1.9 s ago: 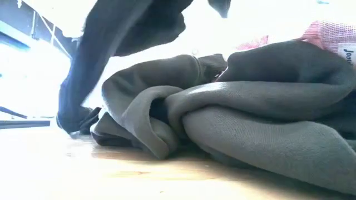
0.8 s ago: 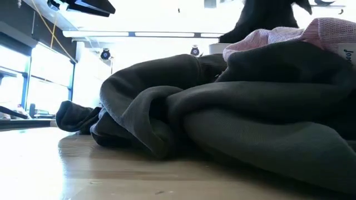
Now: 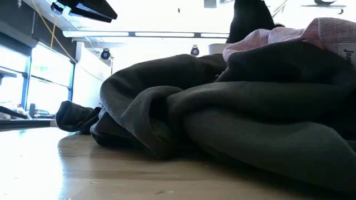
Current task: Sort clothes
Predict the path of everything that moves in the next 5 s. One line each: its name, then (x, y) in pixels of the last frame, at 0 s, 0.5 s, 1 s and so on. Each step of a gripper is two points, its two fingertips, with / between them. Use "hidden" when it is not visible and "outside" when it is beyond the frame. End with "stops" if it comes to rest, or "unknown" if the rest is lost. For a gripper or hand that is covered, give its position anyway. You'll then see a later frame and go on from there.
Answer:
black garment: (257, 50) (261, 69) hidden hidden hidden hidden hidden hidden hidden hidden hidden
robot's left gripper: (112, 19)/(117, 16) (112, 20)/(117, 17) (113, 20)/(118, 17) (113, 20)/(118, 17) (113, 20)/(118, 17) (113, 20)/(118, 17) (113, 20)/(118, 17) (114, 24)/(119, 21) (114, 24)/(119, 21) (121, 24)/(124, 22) (174, 64)/(177, 61)
robot's right gripper: (251, 4)/(252, 5) (249, 41)/(250, 41) (235, 85)/(235, 86) (239, 113)/(240, 114) (234, 72)/(237, 72) (247, 35)/(249, 40) (240, 92)/(244, 96) (242, 113)/(246, 115) (237, 44)/(241, 46) outside (228, 3)/(224, 13)

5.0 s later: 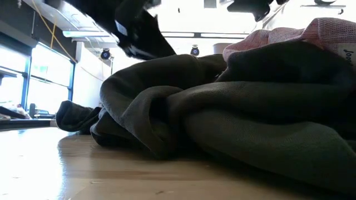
pink woven shirt: (309, 50) (300, 61) (186, 84) (182, 83) (175, 80) (160, 83) (160, 80) (197, 13) (253, 25) (262, 43) hidden
dark green hoodie: (231, 111) (197, 121) (136, 122) (135, 122) (134, 122) (134, 121) (137, 116) (139, 114) stops
robot's left gripper: (174, 64)/(177, 61) (51, 126)/(47, 126) (55, 75)/(55, 75) (113, 22)/(113, 22) (80, 38)/(80, 38) (73, 6)/(73, 4) outside outside (124, 8)/(130, 5) (127, 13)/(132, 10) (129, 17)/(134, 14)
robot's right gripper: (228, 3)/(224, 13) (227, 8)/(222, 19) (198, 28)/(195, 36) (181, 50)/(177, 59) (199, 150)/(193, 141) (203, 101)/(203, 101) outside outside outside (255, 7)/(255, 7) (262, 65)/(262, 65)

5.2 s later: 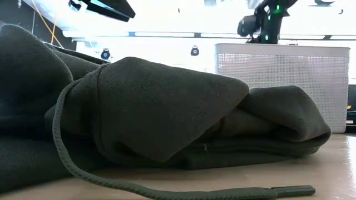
robot's left gripper: (129, 18)/(134, 15) (129, 19)/(134, 15) (129, 18)/(134, 15) (129, 19)/(134, 15) (129, 18)/(134, 15) (129, 19)/(134, 15) (129, 20)/(134, 16) (129, 20)/(134, 16) (129, 21)/(134, 17) (105, 49)/(109, 45) (62, 99)/(67, 97)
robot's right gripper: (260, 82)/(260, 82) (265, 106)/(266, 106) (262, 66)/(269, 65) (236, 87)/(241, 89) (247, 101)/(253, 101) (249, 51)/(253, 54) (239, 55)/(244, 57) (247, 98)/(249, 98) (245, 48)/(247, 48) outside (214, 1)/(210, 7)

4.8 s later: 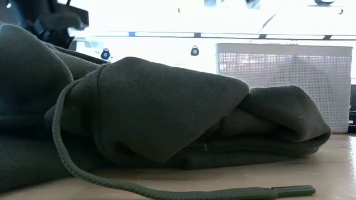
dark green hoodie: (139, 114) (156, 113) (159, 112) (157, 108) (156, 104) (152, 100) (147, 96) (149, 104) (150, 108) (148, 111) (144, 114)
robot's left gripper: (68, 77)/(73, 77) (90, 87)/(92, 79) (93, 46)/(95, 43) (108, 40)/(109, 37) (93, 51)/(95, 49) (101, 51)/(103, 49) (99, 58)/(101, 57) (85, 44)/(87, 42) stops
robot's right gripper: outside (194, 13)/(186, 28) (142, 78)/(147, 87) (145, 154)/(149, 152) (146, 50)/(147, 50) outside outside (117, 16)/(119, 18) (142, 26)/(148, 39) (133, 124)/(143, 122) (134, 154)/(139, 151)

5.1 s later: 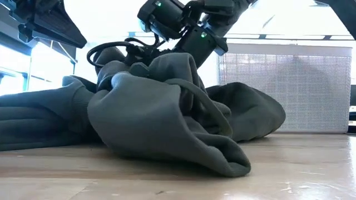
dark green hoodie: (144, 114) (170, 87) (200, 14) (257, 34) (276, 60) (275, 73) stops
robot's right gripper: (133, 151)/(136, 149) (139, 35)/(141, 37) outside outside (248, 51)/(249, 51) (247, 102)/(248, 102) (241, 68)/(246, 71) (233, 29)/(237, 34) (254, 92)/(263, 94) (254, 82)/(264, 84) (251, 33)/(252, 39)

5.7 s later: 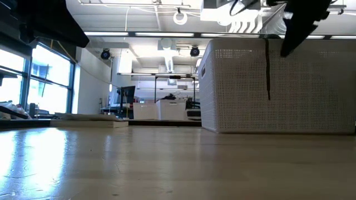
robot's left gripper: (88, 44)/(89, 41) (89, 41)/(91, 39) (89, 41)/(91, 39) (89, 41)/(91, 39) (89, 41)/(91, 39) (90, 41)/(91, 38) (90, 41)/(91, 39) (90, 41)/(91, 38) (92, 39)/(93, 36) (96, 10)/(97, 8) (93, 6)/(94, 4)
robot's right gripper: (280, 58)/(284, 56) (263, 84)/(266, 79) (227, 46)/(231, 50) (236, 36)/(244, 41) (221, 31)/(228, 37) (214, 85)/(221, 86) (224, 57)/(232, 58) (256, 77)/(267, 78) (258, 77)/(267, 78) (268, 5)/(268, 17) outside

